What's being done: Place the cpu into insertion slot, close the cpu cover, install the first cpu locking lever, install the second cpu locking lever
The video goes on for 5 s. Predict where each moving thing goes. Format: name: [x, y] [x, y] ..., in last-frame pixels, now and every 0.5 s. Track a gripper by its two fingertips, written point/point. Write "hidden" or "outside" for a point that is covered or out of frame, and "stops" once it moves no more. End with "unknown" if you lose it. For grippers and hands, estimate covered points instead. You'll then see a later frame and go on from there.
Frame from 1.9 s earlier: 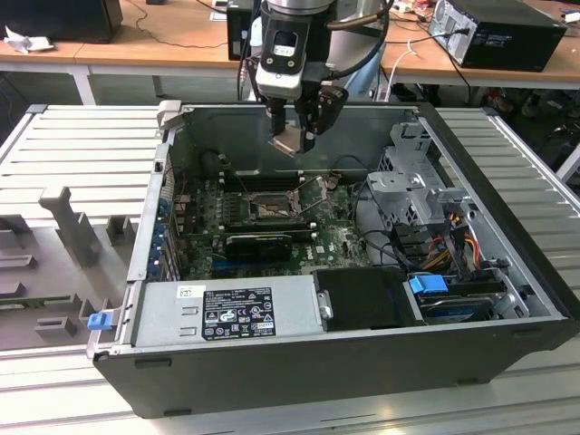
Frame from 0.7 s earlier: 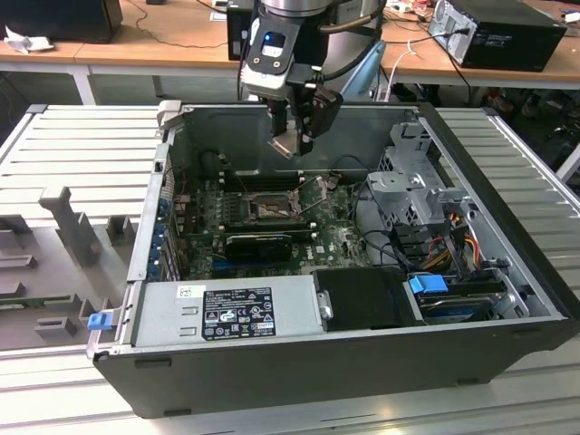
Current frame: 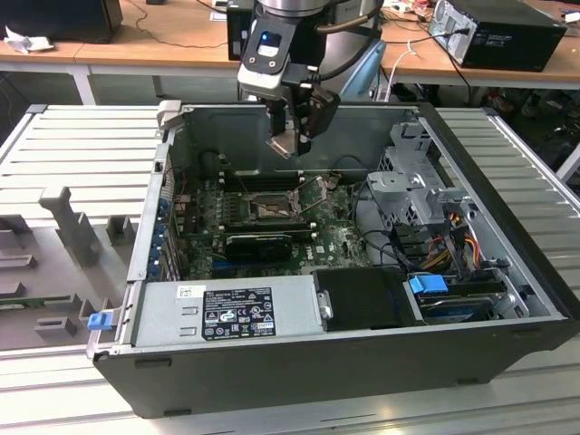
square silver cpu: [286, 142] [287, 143] [287, 144] [288, 145] [289, 148] [289, 152] [286, 156] [281, 161] [277, 169] [276, 173] [275, 176]
gripper: [301, 156]/[280, 140] [301, 157]/[281, 140] [300, 158]/[283, 140] [300, 160]/[285, 141] [299, 162]/[287, 143] [297, 165]/[288, 146] [292, 172]/[286, 152] [283, 177]/[279, 157] [280, 183]/[277, 163] [279, 189]/[276, 169] [278, 192]/[274, 172]

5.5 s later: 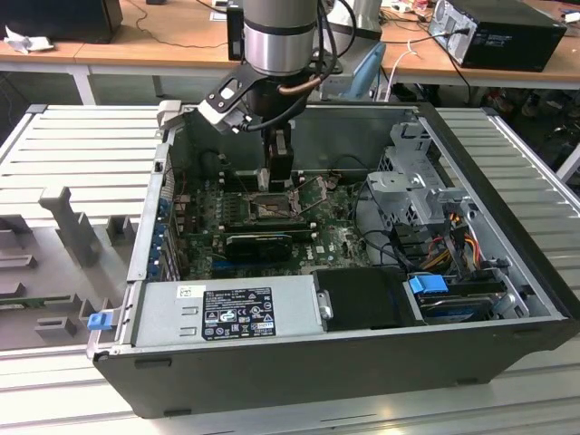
square silver cpu: [274, 179] [273, 182] [273, 185] [273, 189] [273, 191] [273, 193] [273, 196] [273, 198] stops
gripper: [276, 194]/[273, 174] [275, 197]/[272, 177] [274, 201]/[271, 181] [275, 205]/[272, 185] [275, 207]/[272, 187] [274, 207]/[271, 188] [273, 211]/[271, 192] [273, 214]/[270, 196] stops

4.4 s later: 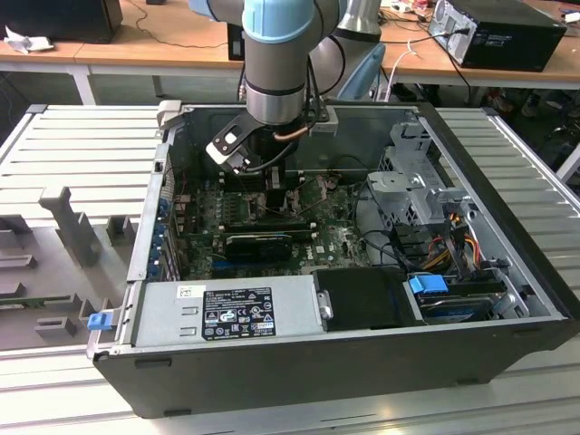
gripper: [272, 217]/[270, 199] [272, 218]/[270, 200] [273, 219]/[271, 200] [273, 220]/[271, 201] [273, 220]/[271, 201] [273, 221]/[271, 199] [273, 218]/[271, 197] [273, 212]/[271, 197] [272, 203]/[272, 201] [272, 199]/[272, 199] [272, 198]/[272, 198]

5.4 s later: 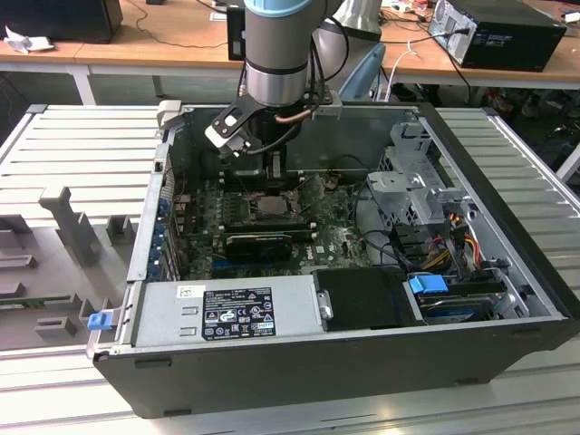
gripper: [273, 197]/[273, 197] [282, 197]/[282, 197] [282, 196]/[282, 196] [283, 189]/[283, 189] [284, 183]/[284, 183] [292, 183]/[292, 182] [300, 182]/[300, 182] [305, 182]/[305, 182] [310, 182]/[310, 182] [315, 182]/[315, 182] [320, 183]/[320, 182]

